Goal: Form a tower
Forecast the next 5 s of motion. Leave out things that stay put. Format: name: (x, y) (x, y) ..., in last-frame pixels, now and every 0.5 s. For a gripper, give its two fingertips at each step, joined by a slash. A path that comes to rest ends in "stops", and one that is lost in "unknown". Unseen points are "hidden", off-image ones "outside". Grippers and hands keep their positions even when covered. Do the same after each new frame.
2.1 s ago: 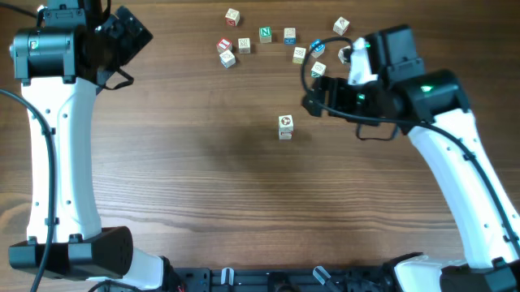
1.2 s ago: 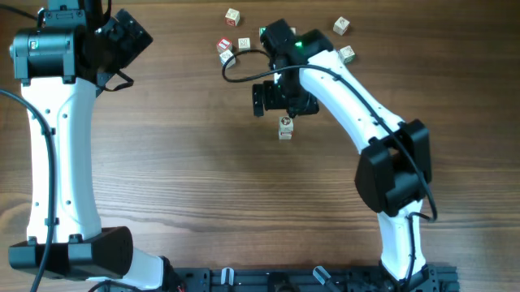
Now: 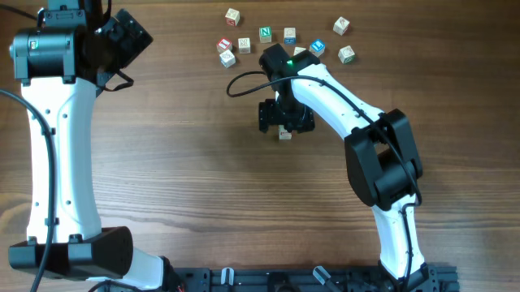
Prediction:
robot's right gripper: (266, 131)/(297, 131) (271, 132)/(293, 132) (275, 135)/(291, 135) (278, 135)/(288, 135) (273, 135)/(291, 135) (278, 136)/(288, 136) (274, 136)/(292, 136) (272, 134)/(294, 133) (278, 133)/(290, 133) (268, 134)/(302, 133) (260, 116)/(294, 135)

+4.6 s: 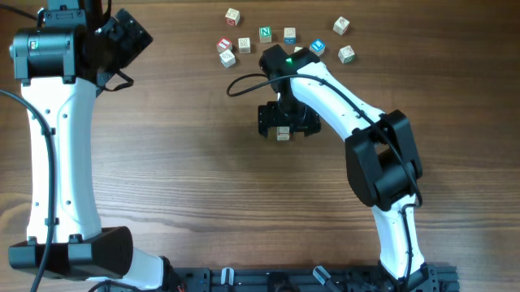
robot's right gripper: (268, 135)/(304, 134) (261, 116)/(293, 137) (272, 108)/(291, 138) (275, 116)/(289, 140) (276, 118)/(288, 137) (270, 114)/(293, 142) (305, 145)/(305, 145) (286, 147)/(286, 147) (287, 142)/(287, 142) (288, 140)/(288, 140) (287, 136)/(287, 136)

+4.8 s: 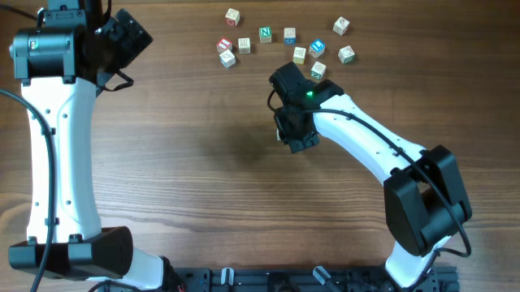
robot's right gripper: (287, 137)/(288, 137) (287, 135)/(287, 135) (298, 146)/(299, 146) (306, 130)/(307, 130) (299, 128)/(299, 128) (297, 130)/(297, 130) (296, 138)/(296, 138) (284, 138)/(284, 138) (283, 135)/(283, 135) (277, 132)/(290, 142) (267, 123)/(304, 126)

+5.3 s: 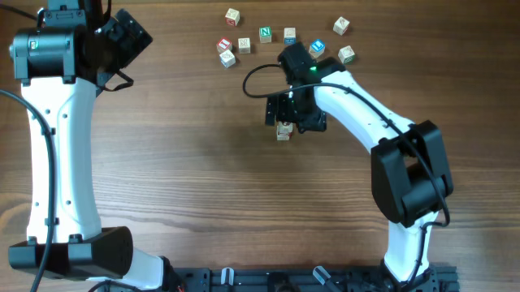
robot's right gripper: (270, 123)/(305, 127) (266, 129)/(299, 132) (265, 128)/(296, 129) (267, 131)/(293, 132) (263, 124)/(292, 126) (265, 130)/(290, 133) (270, 133)/(286, 135) (273, 134)/(283, 135) stops

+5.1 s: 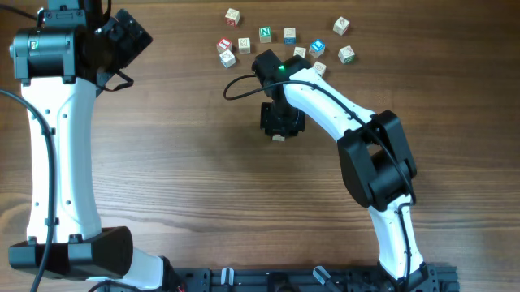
block with red and green sides: (318, 70) (318, 70) (318, 70) (318, 70) hidden hidden hidden (287, 97) (287, 98) (292, 99) (298, 99)
robot's right gripper: (274, 135)/(284, 136) (271, 135)/(287, 136) (274, 135)/(284, 136) (267, 135)/(292, 136) (278, 79)/(317, 83) (306, 79)/(329, 59) (316, 76)/(325, 71) (309, 38)/(339, 40) (277, 90)/(304, 82) (279, 103)/(304, 91) (295, 103)/(303, 100)

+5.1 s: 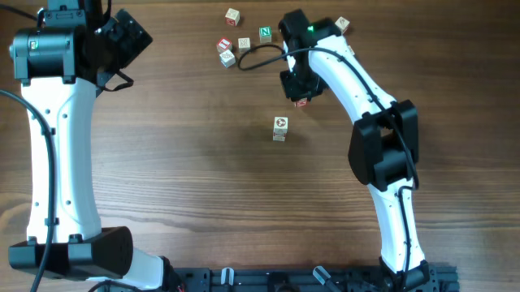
block with red and green sides: (300, 99) (318, 67) (313, 101) hidden hidden (281, 120) stops
robot's right gripper: (295, 98)/(304, 96) (312, 63)/(325, 63) (306, 100)/(318, 100) (281, 111)/(292, 110) (276, 116)/(287, 116) (276, 123)/(286, 124) (278, 118)/(288, 119) stops

